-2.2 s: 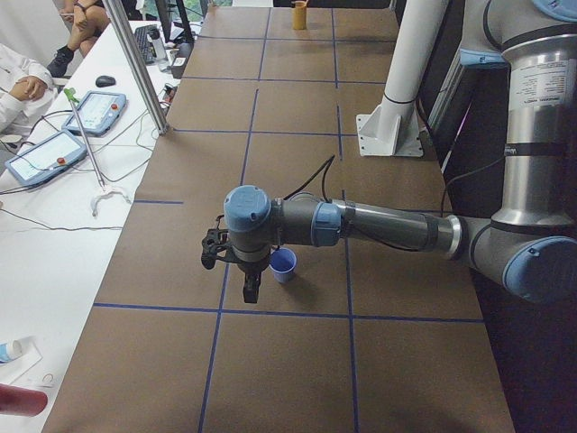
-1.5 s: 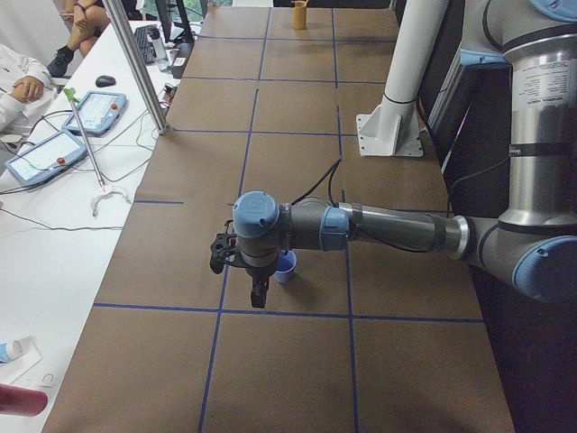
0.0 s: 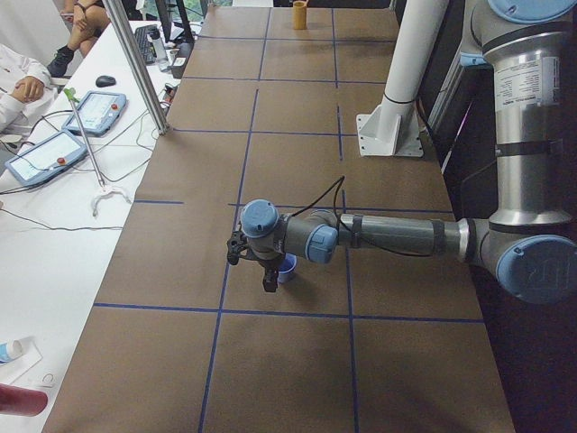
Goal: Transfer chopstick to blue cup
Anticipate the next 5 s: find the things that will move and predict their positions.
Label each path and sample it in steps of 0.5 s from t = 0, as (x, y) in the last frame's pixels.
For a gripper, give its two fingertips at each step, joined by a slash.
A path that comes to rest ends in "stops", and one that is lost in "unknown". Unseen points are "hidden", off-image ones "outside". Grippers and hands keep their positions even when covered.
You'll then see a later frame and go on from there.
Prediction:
blue cup: (283, 265) (283, 267) (278, 253) (270, 232) (272, 199) (277, 160) (283, 122) stops
robot's left gripper: (275, 286)/(279, 257) (275, 295)/(280, 268) (278, 291)/(283, 264) (268, 256)/(269, 252) (263, 171)/(263, 170) (279, 122)/(279, 121) (284, 121)/(284, 120) (285, 123)/(284, 122) (286, 124)/(286, 123) (287, 123)/(286, 107) (283, 119)/(282, 101)

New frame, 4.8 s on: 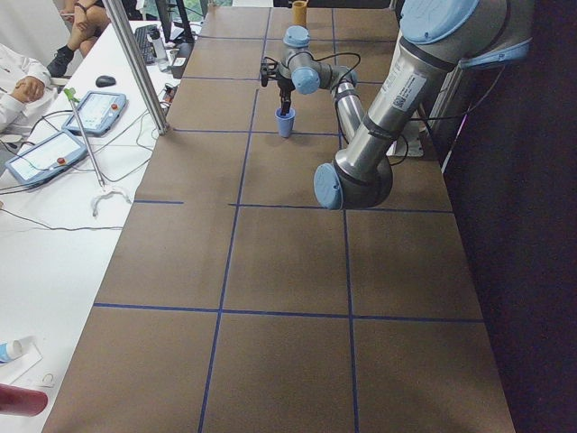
robot's left gripper: (284, 116)/(283, 98) (281, 130)/(279, 111) (282, 130)/(280, 110) (283, 130)/(281, 111) (283, 131)/(281, 112) (284, 131)/(281, 112) (284, 133)/(282, 114) stops
robot's right gripper: (293, 5)/outside outside outside outside outside outside outside outside outside (285, 36)/(285, 35) (287, 67)/(288, 67)

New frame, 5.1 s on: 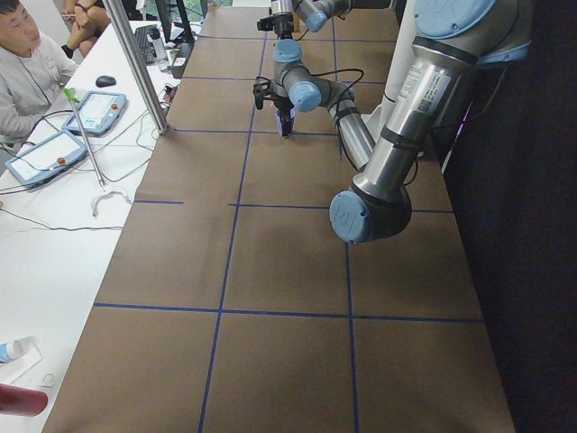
robot's left gripper: (285, 136)/(282, 117) (285, 136)/(283, 117) (286, 136)/(283, 117) (286, 137)/(283, 118) (291, 169)/(291, 149) (282, 212)/(289, 191) (257, 284)/(270, 257) (247, 300)/(258, 270) (250, 301)/(258, 270) (254, 301)/(263, 270) (254, 299)/(262, 268)
robot's right gripper: (288, 71)/(289, 70) (296, 77)/(297, 77) (295, 85)/(296, 84) (283, 83)/(291, 81) (272, 46)/(283, 44) (279, 23)/(283, 19) (288, 7)/outside (293, 4)/outside stops

